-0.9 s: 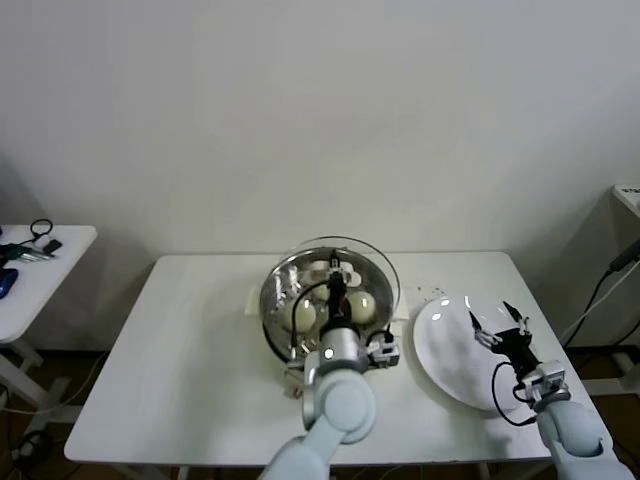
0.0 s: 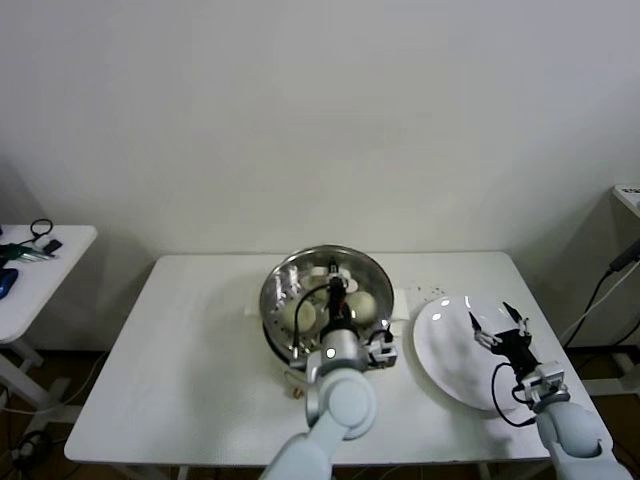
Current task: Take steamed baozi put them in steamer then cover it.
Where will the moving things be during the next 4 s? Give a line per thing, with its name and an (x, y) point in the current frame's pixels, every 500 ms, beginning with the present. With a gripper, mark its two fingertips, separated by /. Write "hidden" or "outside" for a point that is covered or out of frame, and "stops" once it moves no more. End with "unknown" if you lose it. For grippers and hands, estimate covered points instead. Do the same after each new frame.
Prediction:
robot's left gripper: (332, 258)/(332, 261) (328, 261)/(328, 264) (329, 264)/(329, 267) (329, 257)/(329, 273) (315, 255)/(317, 285) (297, 262)/(305, 292) (228, 268)/(256, 295) (171, 303)/(215, 316) (145, 327)/(192, 330)
robot's right gripper: (509, 305)/(474, 313) (508, 304)/(473, 313) (506, 303)/(471, 312) (506, 304)/(471, 313) (506, 306)/(471, 315) (507, 306)/(472, 315) (505, 310)/(469, 318) (500, 312)/(463, 320) (499, 311)/(462, 319)

